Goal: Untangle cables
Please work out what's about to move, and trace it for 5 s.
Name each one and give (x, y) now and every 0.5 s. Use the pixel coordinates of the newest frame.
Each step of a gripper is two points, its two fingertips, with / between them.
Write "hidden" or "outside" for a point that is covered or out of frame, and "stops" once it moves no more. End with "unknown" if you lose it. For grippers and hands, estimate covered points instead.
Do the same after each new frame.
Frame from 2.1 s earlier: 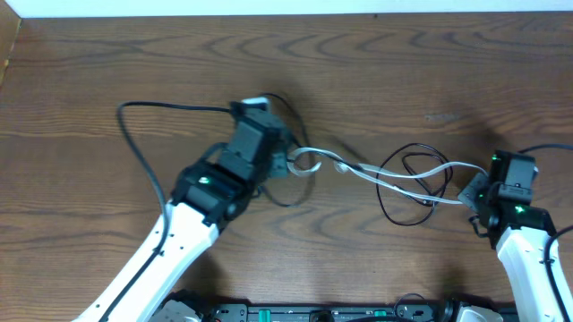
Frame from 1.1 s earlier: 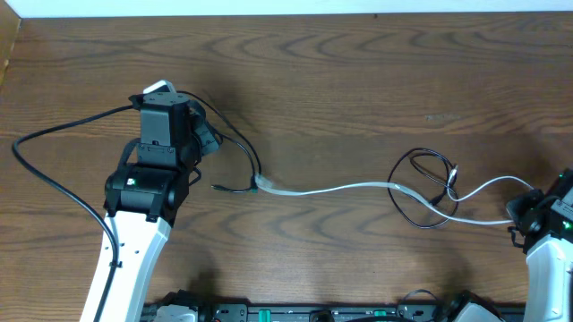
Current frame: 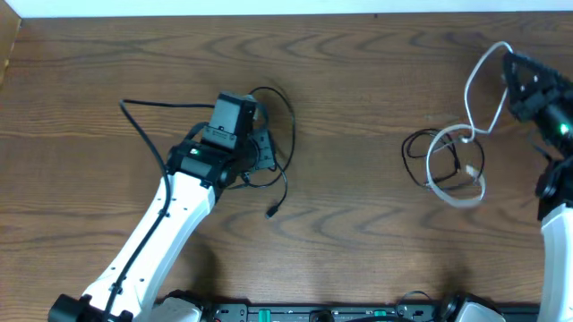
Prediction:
white cable: (468, 139) (473, 128) (508, 168) (547, 159) (553, 166) (546, 166) stops
black cable with large USB plug: (274, 150) (278, 151) (278, 151) (278, 151) (278, 151) (287, 150) (325, 152) (365, 160) (357, 163) stops
robot's left gripper: (266, 147)/(267, 147) (271, 148)/(272, 148) (271, 148)/(272, 148) (271, 148)/(272, 148) (271, 149)/(272, 148) (276, 145)/(278, 145) (341, 151)/(342, 151) (361, 161)/(362, 161) (354, 163)/(355, 163) (350, 158)/(351, 158) (365, 149)/(366, 149)
robot's right gripper: (500, 54)/(500, 54) (524, 73)/(524, 73) outside outside outside outside (508, 104)/(533, 122) (380, 151)/(395, 143) (363, 157)/(375, 149) (357, 148)/(364, 140) (353, 144)/(359, 136)

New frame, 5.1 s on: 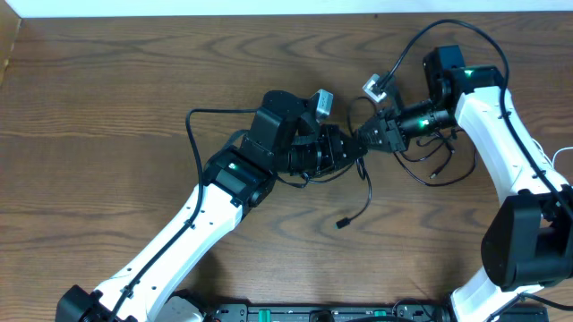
black cable with large USB plug: (353, 161) (345, 164) (342, 167) (336, 174) (330, 177) (343, 169) (354, 172) (346, 180) (351, 183) (352, 177) (342, 137)
robot's left gripper: (365, 150)/(367, 149) (337, 159)/(351, 157) (307, 132)/(325, 130) (332, 146)/(347, 149) (341, 151)/(343, 151) (334, 165)/(335, 165) (330, 177)/(331, 177) (332, 173)/(333, 173) (341, 153)/(343, 153) (341, 150)/(343, 150) (314, 161)/(334, 161)
robot's right gripper: (352, 141)/(354, 137) (352, 140)/(352, 140) (355, 156)/(355, 156) (354, 160)/(354, 160) (334, 178)/(334, 178) (371, 143)/(371, 143) (438, 139)/(438, 139) (380, 155)/(391, 154) (359, 196)/(369, 191) (353, 207)/(353, 207) (350, 170)/(350, 170)

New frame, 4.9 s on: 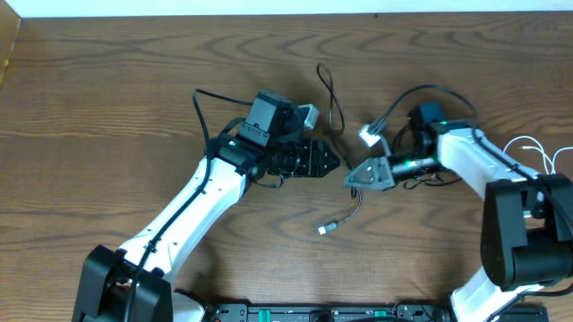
black cable with large USB plug: (339, 143) (353, 128) (357, 127) (356, 128) (356, 128) (354, 130) (352, 132) (356, 129) (346, 133) (342, 136) (356, 153)
robot's left gripper: (318, 162)/(339, 163) (314, 160)/(333, 161) (334, 147)/(348, 147) (345, 146)/(357, 146) (347, 143)/(358, 142) (352, 142)/(353, 141) (346, 143)/(347, 143) (352, 148)/(358, 148) (335, 150)/(347, 149) (338, 146)/(339, 146) (361, 138)/(362, 138)
robot's right gripper: (344, 180)/(344, 180) (352, 160)/(352, 160) (350, 147)/(350, 147) (350, 147)/(350, 147) (350, 147)/(350, 147) (350, 148)/(350, 148) (373, 172)/(373, 172) (373, 170)/(373, 170) (348, 151)/(348, 151) (344, 155)/(344, 155) (378, 175)/(378, 175)

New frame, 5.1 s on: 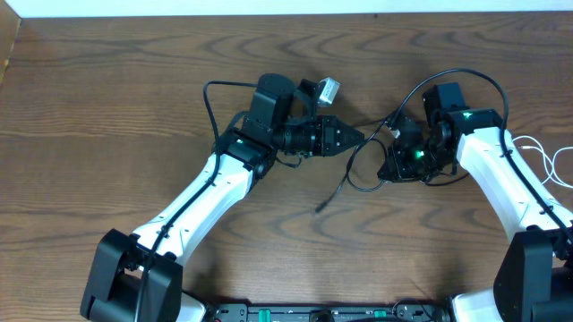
black cable with large USB plug: (360, 157) (350, 146) (351, 148) (343, 148) (341, 148) (346, 149) (354, 152) (343, 151) (345, 152) (341, 152) (339, 150)
robot's left gripper: (363, 138)/(364, 138) (345, 161)/(354, 161) (324, 144)/(335, 145) (333, 152)/(345, 153) (336, 151)/(337, 152) (346, 151)/(348, 152) (364, 157)/(365, 157) (321, 154)/(337, 155) (327, 144)/(335, 146) (329, 154)/(346, 158) (340, 153)/(342, 154)
robot's right gripper: (380, 176)/(380, 176) (369, 169)/(369, 169) (352, 168)/(352, 168) (342, 167)/(342, 167) (339, 166)/(339, 166) (369, 180)/(369, 180) (375, 173)/(375, 173) (357, 171)/(357, 171) (344, 171)/(344, 171) (341, 169)/(341, 169) (337, 167)/(337, 167)

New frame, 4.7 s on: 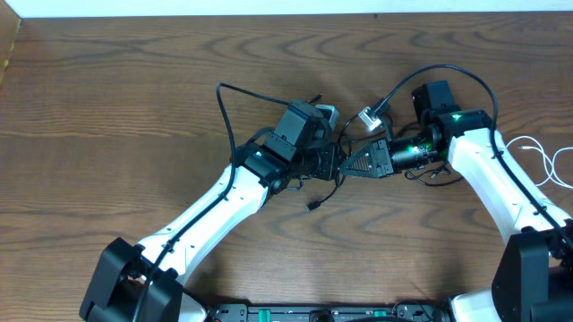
black cable with large USB plug: (341, 152) (338, 149) (339, 141) (335, 139) (330, 137) (326, 141) (323, 155) (340, 135) (341, 119) (328, 125) (321, 130)
robot's left gripper: (330, 155)/(346, 159) (340, 152)/(341, 153) (330, 140)/(332, 140) (299, 131)/(301, 131) (307, 138)/(309, 138) (340, 142)/(341, 141) (346, 166)/(347, 165) (317, 193)/(318, 193) (319, 148)/(334, 148) (307, 129)/(322, 126) (307, 130)/(311, 129)
robot's right gripper: (340, 168)/(340, 168) (338, 168)/(338, 168) (382, 175)/(389, 175) (327, 170)/(332, 167) (326, 145)/(326, 145) (344, 150)/(344, 150) (346, 121)/(346, 121) (392, 115)/(392, 115) (359, 121)/(359, 121) (338, 131)/(338, 131) (326, 140)/(326, 140)

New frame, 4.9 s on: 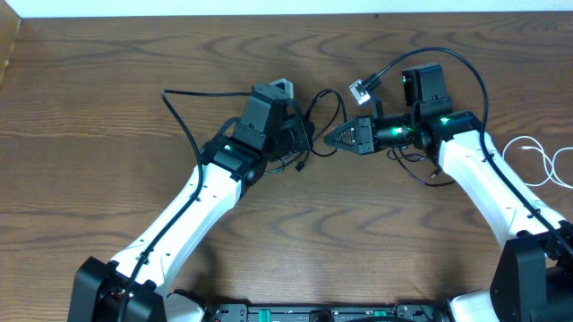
black cable with large USB plug: (320, 130) (324, 134) (329, 137) (333, 141) (329, 152) (339, 154) (353, 154) (437, 133) (492, 145) (547, 157) (555, 124)
robot's left gripper: (308, 128)/(313, 126) (303, 130)/(308, 129) (308, 130)/(309, 130) (347, 138)/(349, 137) (355, 160)/(355, 160) (285, 173)/(313, 172) (275, 173)/(303, 173) stops
robot's right gripper: (326, 139)/(326, 139) (324, 141)/(324, 141) (338, 158)/(338, 158) (359, 146)/(359, 146) (364, 110)/(364, 110) (372, 146)/(372, 146) (455, 76)/(455, 76) outside outside (514, 95)/(550, 117) (444, 124)/(474, 149)

